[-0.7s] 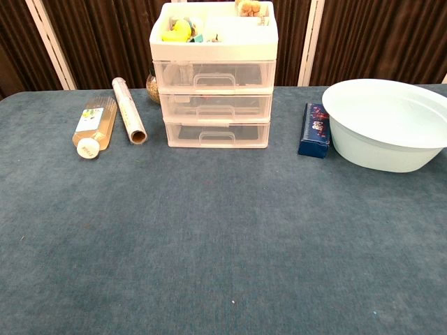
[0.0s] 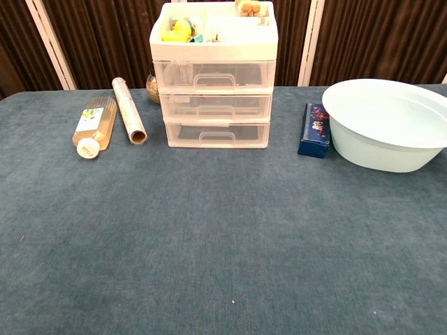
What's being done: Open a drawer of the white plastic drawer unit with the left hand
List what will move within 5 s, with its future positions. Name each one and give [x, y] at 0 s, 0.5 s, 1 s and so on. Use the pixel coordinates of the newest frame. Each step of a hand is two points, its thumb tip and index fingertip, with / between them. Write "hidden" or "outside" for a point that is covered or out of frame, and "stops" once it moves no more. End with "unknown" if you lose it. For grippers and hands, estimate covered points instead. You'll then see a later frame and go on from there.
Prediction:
translucent plastic drawer: [214, 76] [214, 76] [214, 76] [214, 76] [214, 76] [214, 76] [214, 76] [214, 76] [215, 76] [221, 75] [231, 77]
white plastic drawer unit: [215, 74] [215, 74] [215, 74] [215, 74] [215, 74] [215, 74] [215, 74] [215, 74] [216, 74] [221, 74] [229, 75]
black five-fingered robot hand: outside outside [96, 93]/[114, 92] [134, 97]/[149, 98] [185, 99]/[195, 101] [217, 94]/[224, 93] [232, 93]/[236, 89] [231, 90]/[235, 87] [232, 90]/[232, 86] [239, 89]/[238, 85] [250, 94]/[249, 89]

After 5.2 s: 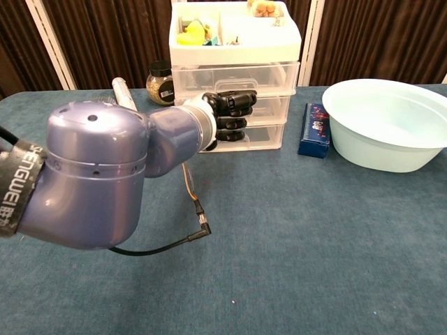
translucent plastic drawer: [235, 80] [242, 82] [234, 87] [233, 87] [233, 87] [233, 87] [233, 87] [234, 88] [239, 94] [243, 96] [242, 98]
black five-fingered robot hand: [254, 98]/[255, 92] [261, 106]/[263, 99] [248, 118]/[254, 112] [249, 130]/[261, 122] [234, 108]/[252, 99] [213, 67]/[231, 51] [199, 75]/[214, 65] [200, 87]/[215, 85] [211, 100]/[227, 102] [218, 103]/[235, 95] [209, 111]/[219, 49]

